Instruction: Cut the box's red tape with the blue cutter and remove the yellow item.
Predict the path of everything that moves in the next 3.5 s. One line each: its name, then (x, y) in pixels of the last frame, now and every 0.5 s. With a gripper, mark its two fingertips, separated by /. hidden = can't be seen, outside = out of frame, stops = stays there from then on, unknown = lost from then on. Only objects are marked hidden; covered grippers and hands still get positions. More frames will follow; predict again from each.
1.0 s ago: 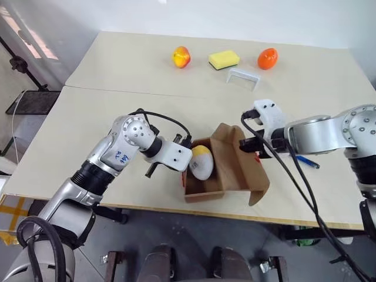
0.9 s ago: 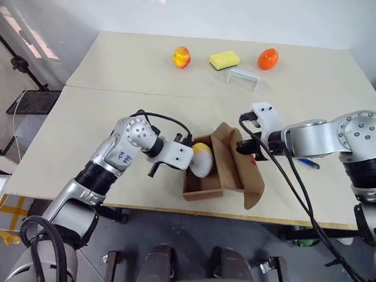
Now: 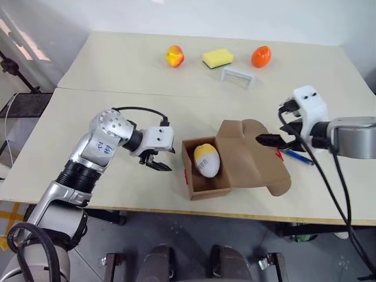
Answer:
brown cardboard box with red tape: (233, 160) (236, 161) (238, 162) (238, 165) (239, 166) stops
yellow and white egg-shaped item: (207, 160) (208, 161) (208, 163) (209, 163) (213, 162) (199, 119) (128, 129) (128, 125)
left gripper: (172, 170)/(175, 152) (183, 170)/(189, 150) (199, 169)/(209, 152) (205, 167)/(215, 154) (209, 162)/(214, 153) (197, 121)/(194, 112) (129, 132)/(125, 125) (126, 128)/(107, 107)
right gripper: (256, 139)/(260, 136) (264, 149)/(275, 141) (270, 160)/(290, 147) (273, 166)/(296, 150) (274, 169)/(297, 153) (279, 152)/(299, 133) (282, 135)/(295, 107) (278, 135)/(290, 107)

